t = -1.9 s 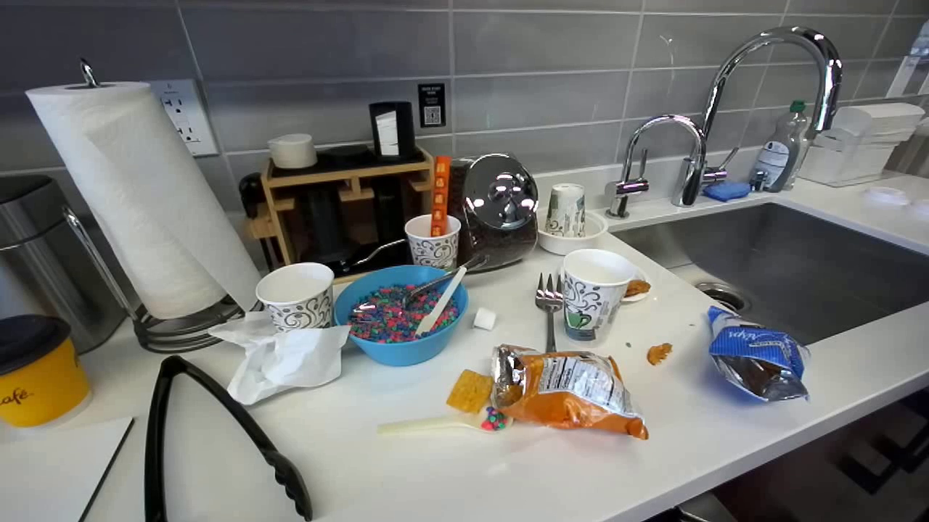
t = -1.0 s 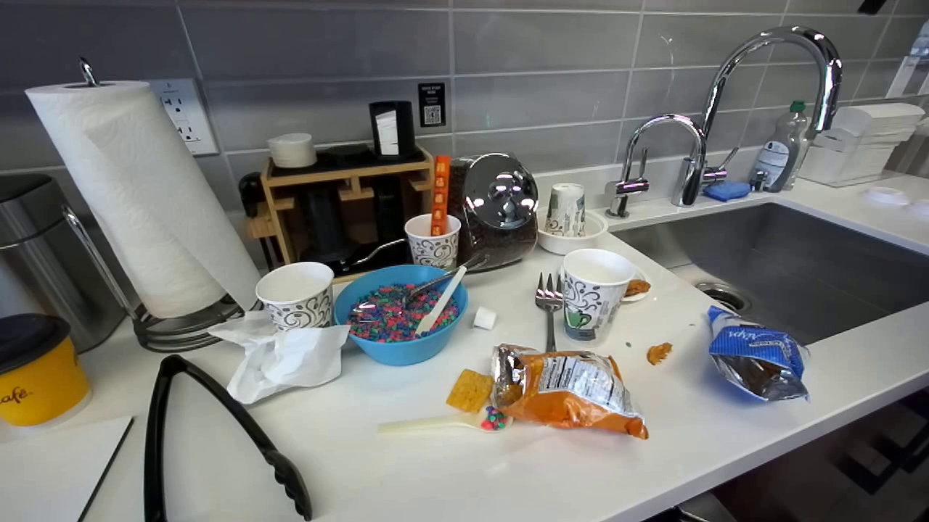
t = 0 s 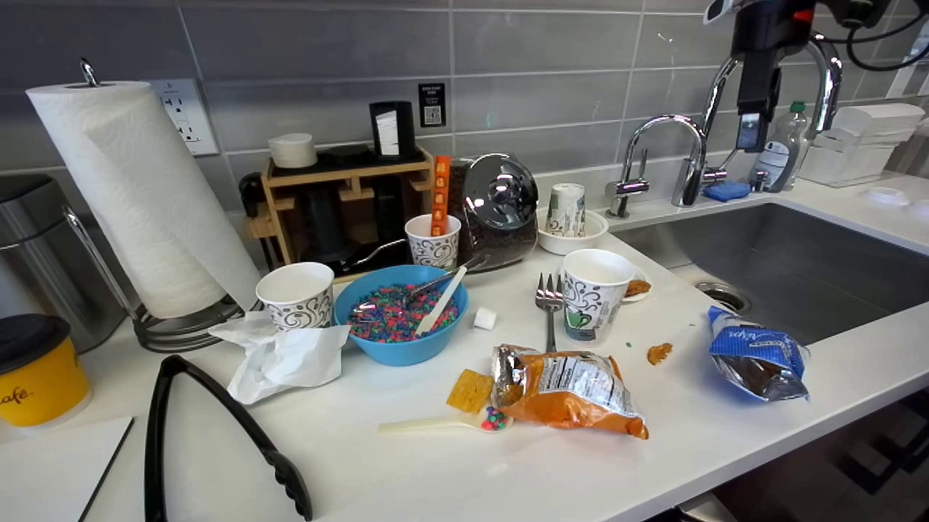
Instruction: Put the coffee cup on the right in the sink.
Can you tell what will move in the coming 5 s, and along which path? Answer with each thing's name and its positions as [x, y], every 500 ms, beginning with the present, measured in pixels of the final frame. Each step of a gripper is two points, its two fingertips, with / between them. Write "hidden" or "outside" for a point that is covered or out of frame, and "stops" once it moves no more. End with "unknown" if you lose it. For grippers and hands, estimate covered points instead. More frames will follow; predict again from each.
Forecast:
patterned white paper coffee cup: [595, 294] [595, 294] [595, 294] [595, 294] [595, 294] [595, 294] [595, 294] [588, 292] [586, 268] [624, 212] [666, 156]
gripper: [754, 153]/[748, 151] [748, 160]/[741, 160] [714, 165]/[700, 166] [689, 203]/[660, 206] [671, 234]/[632, 238] [640, 245]/[600, 248] [616, 259]/[589, 262] [600, 260]/[597, 261] [598, 239]/[596, 239] [663, 189]/[661, 189] [707, 122]/[704, 121]

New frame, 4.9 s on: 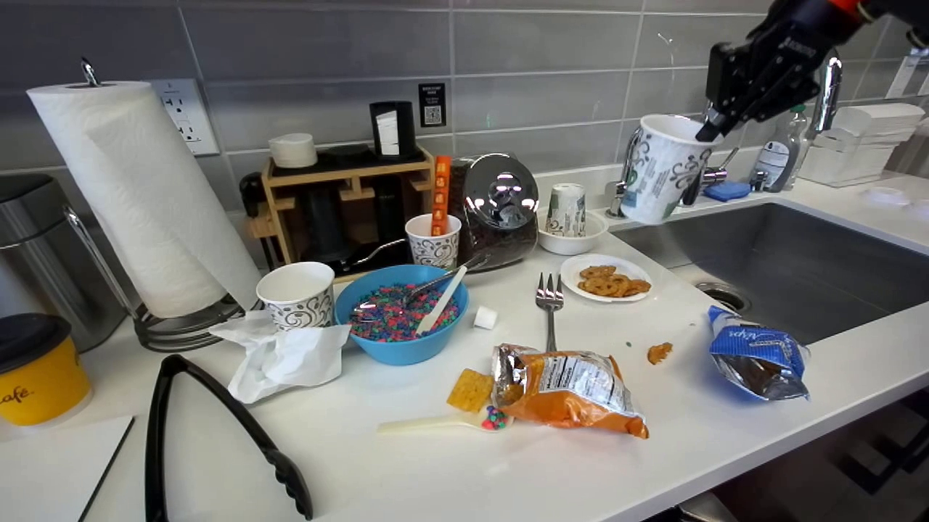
patterned white paper coffee cup: [663, 168] [678, 133] [705, 118] [720, 127] [712, 181] [702, 237] [693, 249] [684, 250] [670, 263] [658, 275] [653, 278]
gripper: [704, 146]/[702, 145] [710, 116]/[707, 115] [728, 89]/[726, 87] [767, 115]/[765, 114] [749, 172]/[747, 171] [734, 230]/[732, 229] [725, 246]/[723, 244] [714, 238]/[711, 237] [701, 258]/[699, 257] [683, 269]/[682, 268] [678, 272]/[676, 271]

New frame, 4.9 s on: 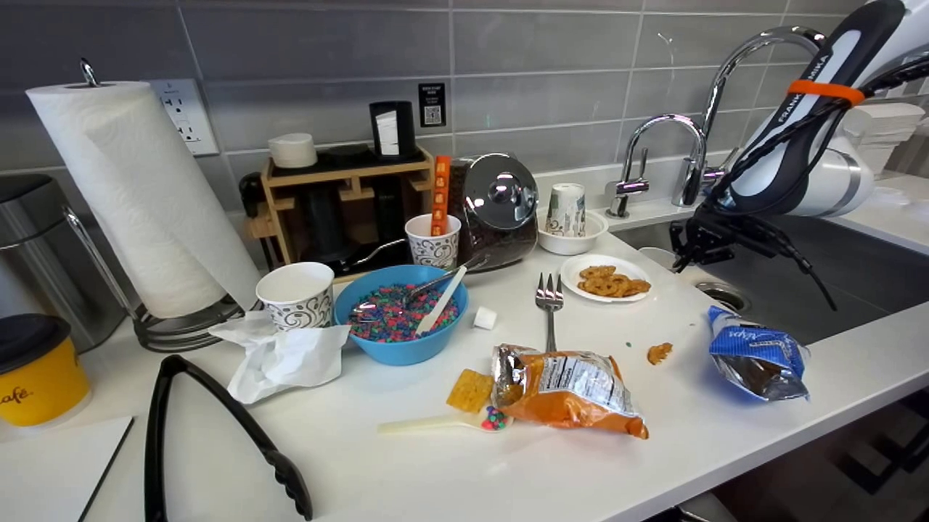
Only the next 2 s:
gripper: [678, 270]/[676, 269] [680, 276]/[669, 271] [692, 264]/[657, 249] [732, 261]/[686, 247] [748, 240]/[702, 238]

